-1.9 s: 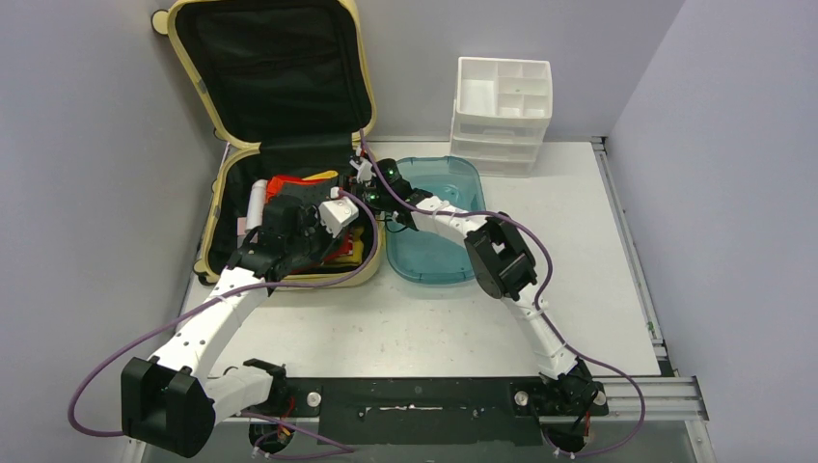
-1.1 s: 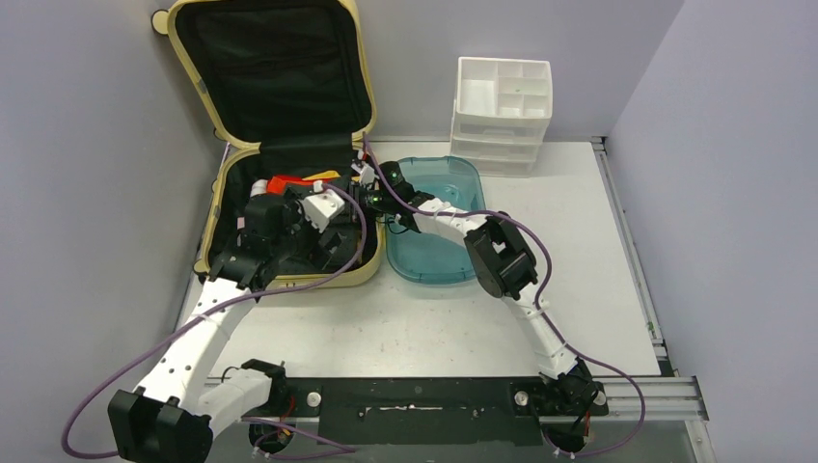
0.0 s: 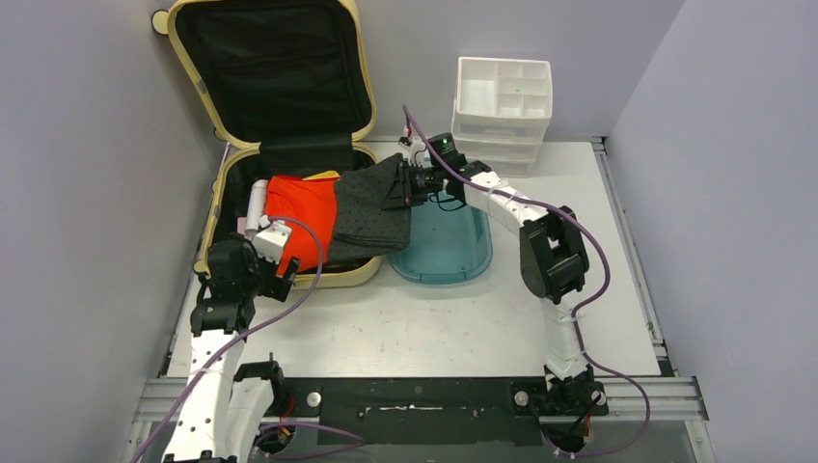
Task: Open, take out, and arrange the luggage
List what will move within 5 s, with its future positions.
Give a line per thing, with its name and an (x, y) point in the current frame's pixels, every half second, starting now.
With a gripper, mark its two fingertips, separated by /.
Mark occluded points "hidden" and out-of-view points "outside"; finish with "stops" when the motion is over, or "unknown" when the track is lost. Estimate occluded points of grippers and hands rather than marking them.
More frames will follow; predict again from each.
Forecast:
dark grey folded garment: (371, 210) (401, 210) (422, 215) (432, 219) (441, 222) (447, 224) stops
robot's right gripper: (384, 207)/(386, 207) (414, 209)/(416, 209) (434, 216)/(435, 217) (442, 216)/(443, 216) (441, 219)/(451, 220) (429, 213)/(457, 204) (441, 185)/(473, 170) (439, 215)/(439, 215) (428, 234)/(428, 234) (427, 231)/(427, 231) (434, 230)/(435, 229)

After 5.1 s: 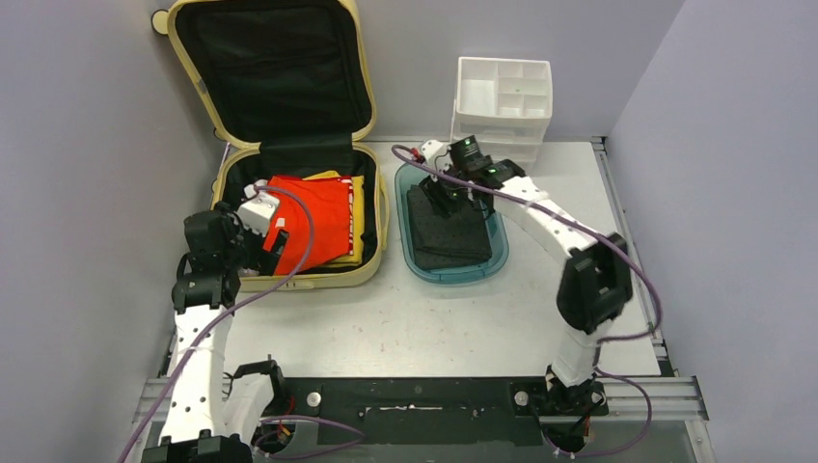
robot's left gripper: (239, 230)/(276, 247) (280, 217)/(310, 245) (325, 228)/(346, 259) (336, 228)/(355, 256) (336, 236)/(353, 255) (333, 236)/(344, 247) (321, 219)/(340, 234) (329, 224)/(337, 230) (329, 224)/(330, 224) (323, 219)/(339, 231) (340, 227)/(357, 242)
robot's right gripper: (436, 210)/(445, 202) (465, 185)/(495, 158) (440, 170)/(466, 140) (411, 171)/(432, 145) (392, 177)/(411, 152) (370, 176)/(391, 156) (376, 162)/(395, 156) (363, 173)/(380, 169) (348, 194)/(365, 191) (343, 199)/(363, 197) (354, 192)/(376, 191)

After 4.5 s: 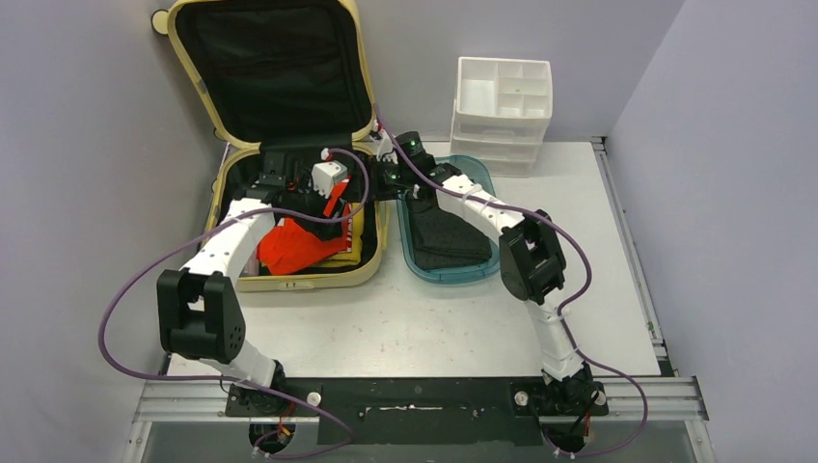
robot's left gripper: (323, 219)/(342, 233) (339, 227)/(356, 242) (334, 231)/(344, 238) (340, 238)/(340, 238) (324, 225)/(324, 225) (325, 221)/(325, 221) (321, 222)/(321, 222) (312, 220)/(312, 220) (311, 222)/(311, 222) (312, 222)/(312, 222) (317, 225)/(317, 225)
robot's right gripper: (343, 199)/(364, 198) (355, 192)/(376, 191) (356, 191)/(378, 189) (355, 192)/(377, 190) (330, 208)/(353, 204) (321, 208)/(341, 209) (323, 202)/(342, 208) (317, 203)/(341, 208) (312, 222)/(339, 224) (308, 221)/(330, 227) (308, 214)/(323, 224)

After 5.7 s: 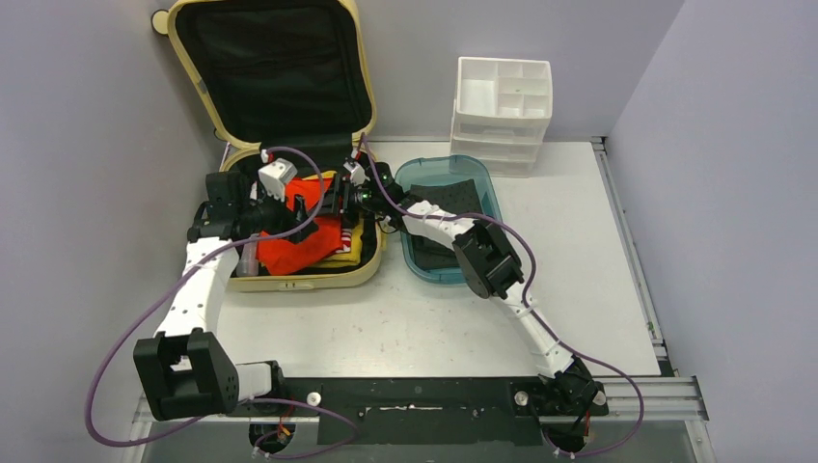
orange folded garment: (299, 226) (303, 226) (317, 225) (341, 221) (374, 208) (412, 208) (451, 219) stops
robot's left gripper: (298, 216)/(317, 225) (264, 219)/(289, 226) (253, 231)/(279, 235) (251, 236)/(278, 240) stops
robot's right gripper: (309, 219)/(318, 225) (318, 223)/(319, 223) (341, 225)/(342, 225) (352, 220)/(353, 221) (378, 195)/(379, 195) (433, 205)/(434, 205) (472, 216)/(473, 217) (465, 221)/(478, 220) (473, 198)/(492, 192) (483, 228)/(483, 228) (485, 245)/(485, 245)

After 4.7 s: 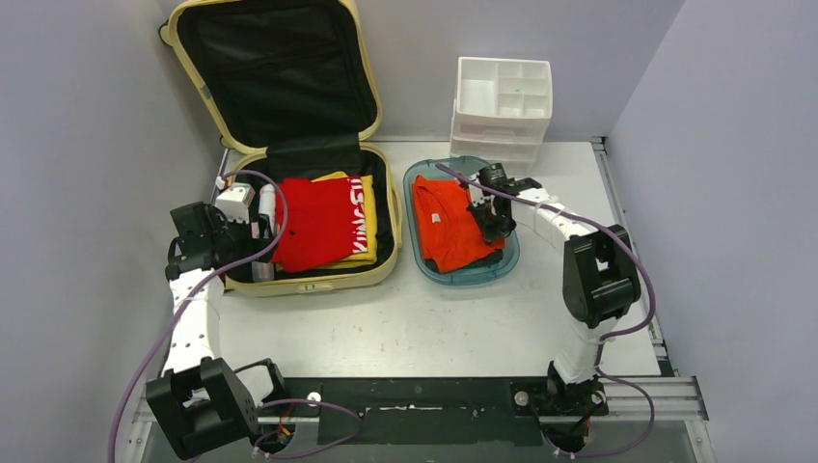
robot's left gripper: (249, 239)/(276, 242) (265, 221)/(297, 232) (344, 223)/(364, 250) (354, 236)/(372, 259) (359, 248)/(363, 252) (347, 234)/(347, 234) (337, 224)/(337, 224) (331, 221)/(331, 221) (332, 218)/(332, 218) (333, 220)/(333, 220) (328, 218)/(343, 229)
robot's right gripper: (488, 241)/(488, 241) (477, 197)/(478, 196) (462, 144)/(497, 122) (457, 147)/(488, 129) (431, 150)/(457, 132) (400, 150)/(424, 141) (373, 162)/(394, 163) (347, 194)/(367, 198) (337, 201)/(357, 206) (331, 211)/(351, 216) (327, 214)/(345, 220)

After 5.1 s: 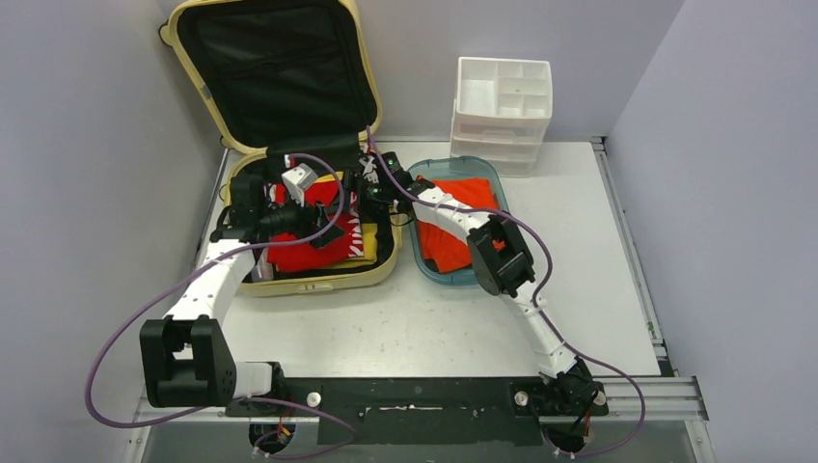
red garment with white lettering: (313, 226) (313, 226) (316, 225) (348, 216) (387, 206) (433, 213) (454, 218) stops
robot's left gripper: (326, 216)/(344, 230) (282, 209)/(305, 218) (252, 223)/(281, 228) (238, 240)/(269, 242) (237, 245)/(268, 247) stops
robot's right gripper: (327, 216)/(344, 222) (325, 218)/(339, 223) (339, 224)/(340, 224) (354, 191)/(355, 191) (409, 198)/(410, 198) (450, 204)/(452, 203) (472, 212)/(473, 212) (475, 215)/(478, 215) (481, 201)/(499, 195) (490, 188)/(490, 188) (497, 243)/(497, 243)

